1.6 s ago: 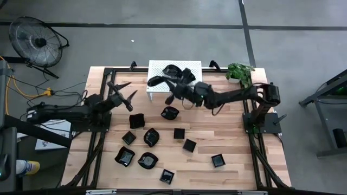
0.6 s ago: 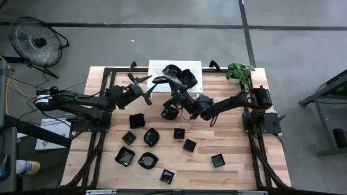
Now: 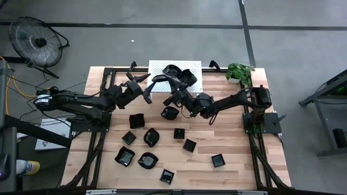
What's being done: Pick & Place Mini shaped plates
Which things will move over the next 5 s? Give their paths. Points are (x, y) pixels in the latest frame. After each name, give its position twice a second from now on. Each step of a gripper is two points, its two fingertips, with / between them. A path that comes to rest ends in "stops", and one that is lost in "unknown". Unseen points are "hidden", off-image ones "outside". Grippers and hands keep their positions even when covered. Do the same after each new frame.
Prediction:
black leaf-shaped mini plate: (160, 79) (160, 78) (160, 77) (160, 77) (161, 78) (162, 78) (160, 70) (165, 64) (165, 63) (161, 60) (162, 60)
robot's left gripper: (151, 74)/(156, 81) (153, 76)/(156, 81) (154, 78)/(156, 80) (154, 78)/(155, 79) (154, 78)/(154, 78) (155, 75)/(155, 75) (157, 64)/(157, 64) (160, 58)/(160, 58) (161, 60)/(161, 60) (154, 52)/(154, 52) (161, 53)/(161, 53)
robot's right gripper: (168, 77)/(168, 77) (167, 77)/(167, 77) (167, 76)/(167, 76) (167, 75)/(167, 75) (165, 77)/(166, 77) (171, 76)/(178, 71) (199, 72)/(206, 68) (210, 78)/(219, 74) (210, 84)/(218, 80) (209, 87)/(217, 83) (209, 87)/(217, 83)

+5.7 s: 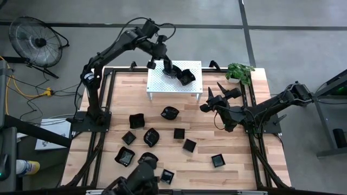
robot's left gripper: (167, 59)/(167, 59) (167, 59)/(167, 59) (168, 59)/(167, 60) (167, 58)/(167, 59) (162, 62)/(161, 63) (153, 72)/(153, 74) (153, 102)/(153, 104) (164, 117)/(163, 119) (166, 117)/(164, 120) (168, 115)/(165, 120) (167, 114)/(164, 119)

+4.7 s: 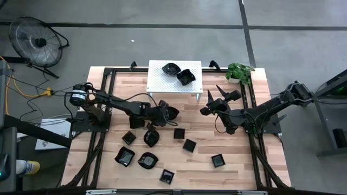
black leaf-shaped mini plate: (170, 113) (170, 113) (170, 113) (170, 113) (170, 112) (169, 112) (168, 113) (166, 111) (163, 97) (162, 85) (167, 77)
robot's left gripper: (168, 114)/(164, 119) (167, 113)/(164, 119) (166, 114)/(164, 117) (166, 115)/(165, 116) (165, 115)/(165, 116) (164, 115)/(164, 115) (164, 114)/(164, 114) (162, 115)/(162, 115) (159, 107)/(159, 107) (156, 87)/(156, 87) (159, 71)/(159, 71)
robot's right gripper: (208, 90)/(216, 86) (208, 91)/(216, 86) (208, 91)/(216, 86) (208, 91)/(216, 86) (208, 91)/(216, 86) (208, 91)/(216, 86) (208, 91)/(216, 86) (208, 91)/(216, 86) (204, 93)/(212, 88) (199, 103)/(204, 96) (199, 103)/(204, 97)

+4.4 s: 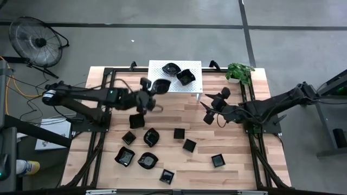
black leaf-shaped mini plate: (161, 87) (166, 79) (171, 71) (175, 65) (174, 66) stops
robot's left gripper: (155, 91)/(155, 91) (157, 73)/(157, 73) (165, 68)/(165, 68) (168, 69)/(168, 69) (167, 70)/(167, 70) (167, 70)/(167, 71) (168, 69)/(167, 70) (167, 66)/(166, 70) stops

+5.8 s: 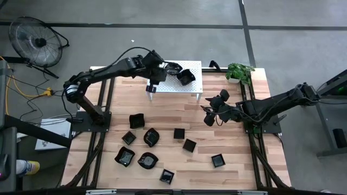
robot's left gripper: (164, 76)/(163, 80) (167, 72)/(166, 76) (170, 75)/(169, 79) (170, 73)/(169, 77) (160, 77)/(159, 81) (154, 95)/(152, 99) (142, 107)/(140, 111) (135, 111)/(134, 114) stops

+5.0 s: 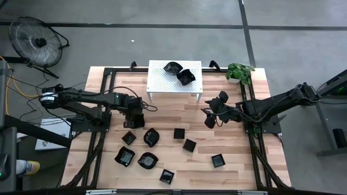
black wavy square mini plate: (137, 121) (137, 121) (137, 120) (140, 119) (145, 116) (153, 109) (159, 103) (160, 99) (163, 95) (166, 94) (168, 93)
robot's left gripper: (136, 113)/(135, 117) (136, 114)/(136, 115) (136, 115)/(136, 115) (138, 111)/(138, 111) (144, 110)/(144, 110) (149, 105)/(149, 105) (149, 103)/(149, 103) (151, 97)/(151, 97) (154, 96)/(154, 96) (158, 93)/(158, 93) (159, 93)/(159, 93)
robot's right gripper: (200, 109)/(204, 102) (200, 109)/(204, 102) (200, 109)/(204, 102) (200, 109)/(204, 102) (199, 107)/(203, 101) (185, 111)/(190, 105) (181, 117)/(186, 111) (177, 117)/(182, 110) (175, 109)/(179, 102) (174, 102)/(179, 97) (174, 105)/(178, 100)

